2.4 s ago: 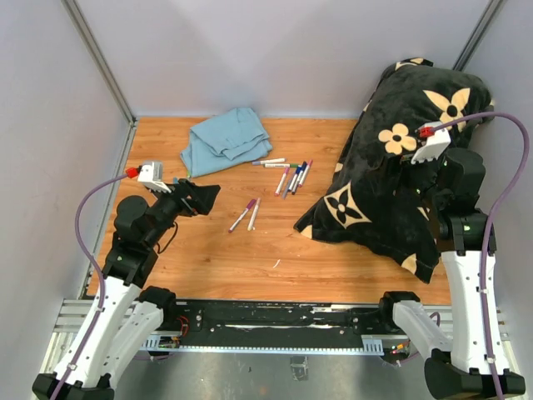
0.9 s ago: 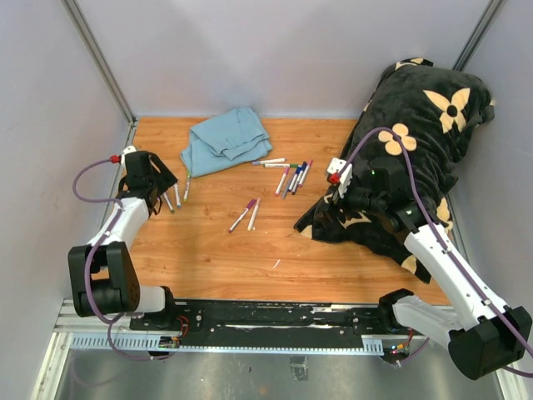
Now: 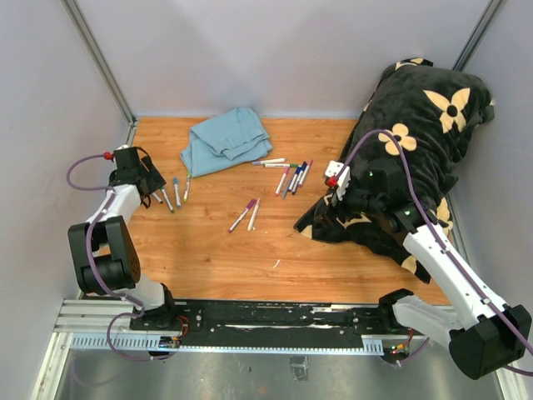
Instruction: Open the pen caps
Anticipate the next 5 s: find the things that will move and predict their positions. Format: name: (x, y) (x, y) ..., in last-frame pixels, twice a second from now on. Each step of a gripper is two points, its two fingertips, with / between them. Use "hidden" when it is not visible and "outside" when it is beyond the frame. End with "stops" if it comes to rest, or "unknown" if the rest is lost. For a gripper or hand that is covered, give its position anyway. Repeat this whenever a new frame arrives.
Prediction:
white pen with black tip: (154, 194) (154, 194) (154, 194) (154, 194) (152, 196) (152, 196) (158, 197) (200, 204) (238, 212) (269, 222) (281, 222)
black pen cap: hidden hidden hidden hidden hidden hidden hidden (214, 190) (232, 195) (264, 204) (275, 204)
robot's left gripper: (142, 194)/(159, 182) (146, 193)/(154, 188) (150, 195)/(156, 191) (150, 195)/(154, 192) (150, 195)/(153, 194) (151, 195)/(152, 194) (153, 196)/(154, 194) (190, 201)/(192, 199) (240, 213)/(241, 212) (269, 217)/(271, 217) (284, 217)/(285, 217)
robot's right gripper: (315, 218)/(328, 190) (314, 220)/(326, 191) (313, 221)/(325, 192) (313, 221)/(325, 192) (313, 221)/(325, 192) (312, 221)/(324, 193) (308, 226)/(318, 198) (301, 234)/(306, 207) (294, 242)/(299, 220) (284, 235)/(293, 220) (282, 234)/(287, 228)

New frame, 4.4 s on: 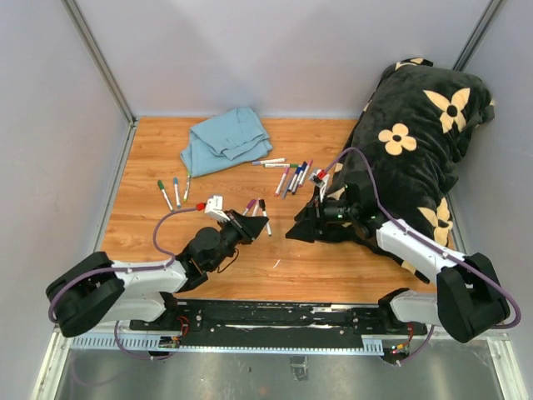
white pen with black tip: (267, 222) (279, 222) (287, 221) (290, 222) (294, 227) stops
black pen cap: (262, 204) (273, 204) (279, 204) (279, 207) (282, 214) (282, 216) stops
robot's left gripper: (266, 217)/(267, 217) (283, 217)/(284, 217) (287, 217)/(288, 217) (259, 218)/(270, 226) (249, 220)/(259, 230) (255, 224)/(269, 231) (258, 222)/(271, 227) (268, 216)/(282, 219) (282, 210)/(288, 210) (286, 212)/(288, 212) (289, 213)/(290, 213)
robot's right gripper: (286, 234)/(294, 219) (282, 234)/(288, 227) (282, 232)/(283, 231) (285, 232)/(286, 230) (291, 235)/(291, 234) (292, 238)/(292, 236) (292, 239)/(292, 237) (292, 239)/(292, 237) (293, 239)/(293, 237) (292, 243)/(293, 235) (290, 235)/(290, 233)

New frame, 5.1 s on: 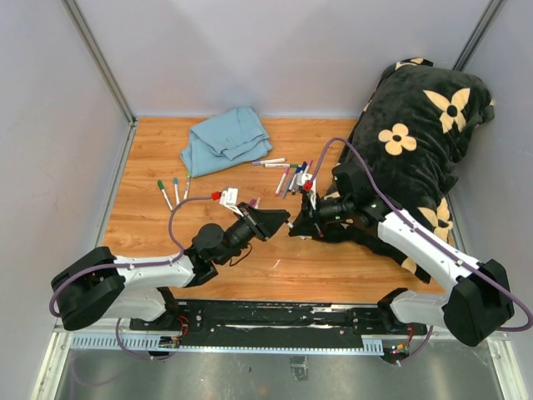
white pen with black tip: (296, 230) (293, 236) (282, 250) (269, 260) (263, 265) (256, 271) stops
black pen cap: (284, 218) (252, 170) hidden hidden hidden hidden (204, 263) stops
robot's left gripper: (286, 210)/(288, 211) (251, 161)/(252, 161) (229, 218)/(231, 217) (205, 237)/(207, 235) (198, 256)/(199, 253) (197, 256)/(198, 252) (196, 258)/(199, 250) (194, 259)/(200, 245) (188, 262)/(198, 243) (197, 239)/(211, 226) (211, 225)/(229, 220)
robot's right gripper: (289, 233)/(289, 231) (287, 239)/(287, 237) (279, 259)/(280, 257) (256, 262)/(257, 261) (254, 278)/(254, 275) (254, 274)/(254, 270) (254, 274)/(255, 269) (255, 275)/(257, 265) (260, 262)/(261, 246) (281, 238)/(282, 223) (286, 234)/(286, 218)

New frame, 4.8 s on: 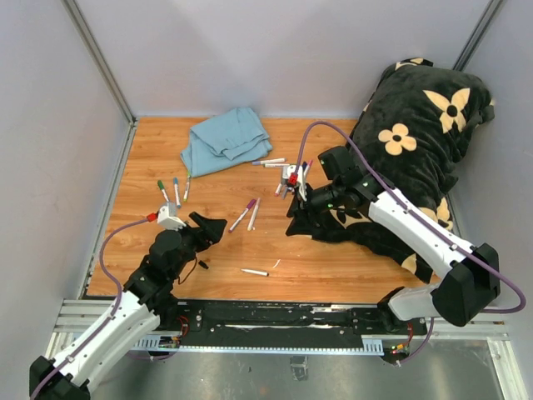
white pen with purple tip: (240, 219) (240, 219) (240, 219) (240, 219) (240, 219) (239, 218) (234, 216) (237, 219) (249, 223) (252, 220) (253, 216)
purple pen cap: (252, 203) (252, 203) (252, 203) (252, 203) (252, 203) (248, 201) (242, 197) (242, 198) (252, 201) (252, 197) (251, 192)
robot's left gripper: (208, 227)/(224, 219) (216, 222)/(236, 219) (220, 214)/(243, 214) (232, 210)/(243, 211) (234, 218)/(242, 220) (237, 219)/(239, 219) (234, 217)/(235, 217) (236, 220)/(237, 220) (249, 225)/(250, 225) (252, 224)/(253, 224) (254, 218)/(254, 218)

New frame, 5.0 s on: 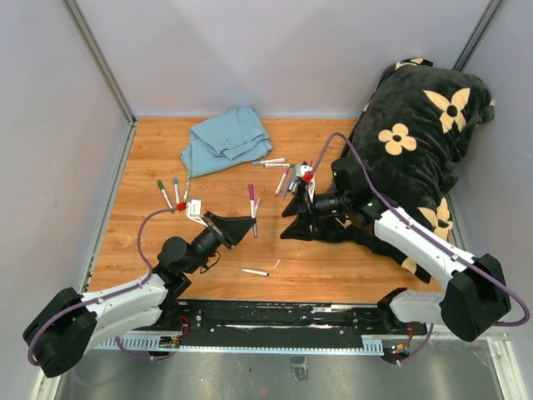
white pen with purple tip: (253, 216) (261, 216) (267, 215) (268, 214) (272, 221) (275, 225) (276, 226) (277, 229) (277, 228) (275, 234) (269, 253)
purple pen cap: (251, 192) (256, 192) (262, 191) (261, 190) (258, 198) (259, 203) (261, 206) (263, 211) (262, 212) (222, 172) (211, 226)
robot's left gripper: (254, 218)/(255, 218) (261, 218)/(262, 218) (269, 217)/(270, 217) (270, 216)/(270, 217) (245, 209)/(254, 215) (246, 203)/(259, 199) (260, 199)/(263, 198) (266, 205)/(267, 205) (265, 205)/(266, 205) (217, 160)/(218, 159) (211, 222)/(212, 221)
robot's right gripper: (280, 235)/(282, 216) (269, 235)/(274, 222) (266, 236)/(270, 228) (267, 233)/(268, 231) (271, 233)/(272, 232) (278, 236)/(278, 234) (279, 236)/(280, 234) (276, 238)/(277, 229) (272, 232)/(272, 230) (272, 238)/(272, 236) (268, 259)/(268, 257)

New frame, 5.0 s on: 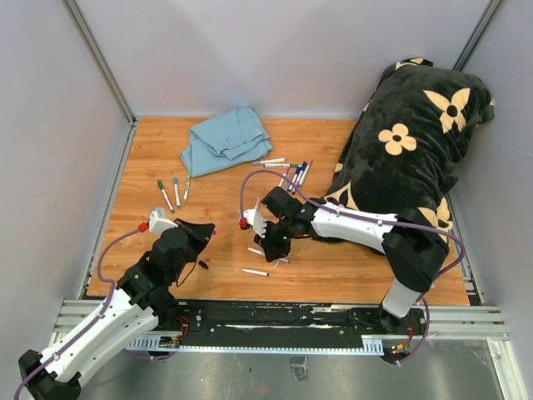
purple pen cap: (211, 231) hidden hidden hidden (212, 255) stops
robot's left gripper: (211, 225)/(212, 224) (209, 248)/(210, 247) (207, 254)/(209, 252) (207, 256)/(210, 252) (207, 257)/(210, 251) (207, 251)/(211, 244) (205, 250)/(210, 243) (209, 246)/(215, 238) (215, 239)/(231, 232) (224, 226)/(245, 226) (235, 215)/(258, 217)
robot's right gripper: (268, 259)/(268, 257) (270, 256)/(270, 254) (270, 257)/(271, 255) (270, 257)/(271, 255) (269, 262)/(270, 260) (268, 265)/(269, 261) (268, 267)/(269, 262) (269, 267)/(269, 261) (270, 250)/(271, 241) (293, 218)/(295, 208) (296, 217)/(298, 207)

